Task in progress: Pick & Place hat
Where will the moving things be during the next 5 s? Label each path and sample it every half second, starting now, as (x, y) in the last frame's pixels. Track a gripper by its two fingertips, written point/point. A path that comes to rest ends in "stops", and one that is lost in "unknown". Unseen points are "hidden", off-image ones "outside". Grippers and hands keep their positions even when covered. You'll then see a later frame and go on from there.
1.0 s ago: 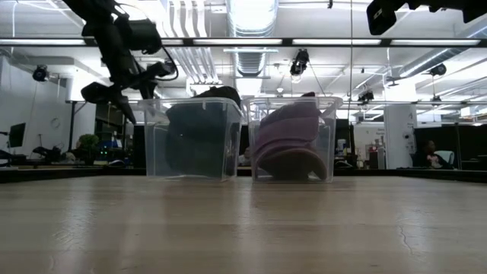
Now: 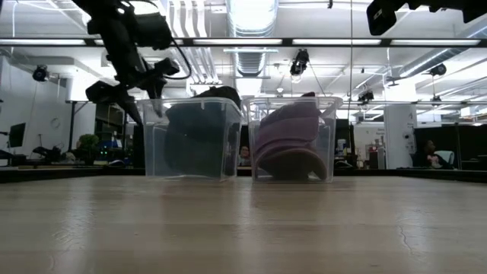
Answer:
robot's left gripper: (142, 120)/(158, 113) (157, 123)/(174, 114) (159, 120)/(175, 111) (141, 80)/(155, 70) (118, 88)/(134, 79) (128, 125)/(145, 116) (128, 124)/(146, 115) (141, 52)/(149, 41) (123, 39)/(123, 21) (128, 85)/(125, 65) (102, 49)/(77, 30)
robot's right gripper: outside outside outside outside outside outside outside outside outside (417, 16)/(404, 25) (411, 23)/(399, 30)

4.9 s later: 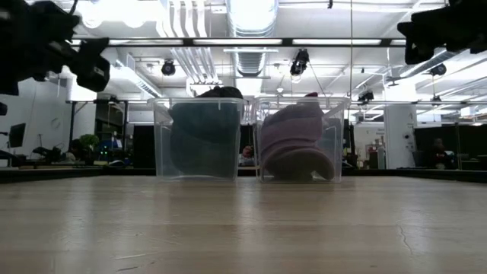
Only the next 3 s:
robot's left gripper: (108, 47)/(85, 28) (123, 79)/(110, 64) (125, 88)/(114, 74) (126, 71)/(117, 49) stops
robot's right gripper: (412, 18)/(400, 26) (402, 46)/(390, 52) (393, 57)/(383, 63) stops

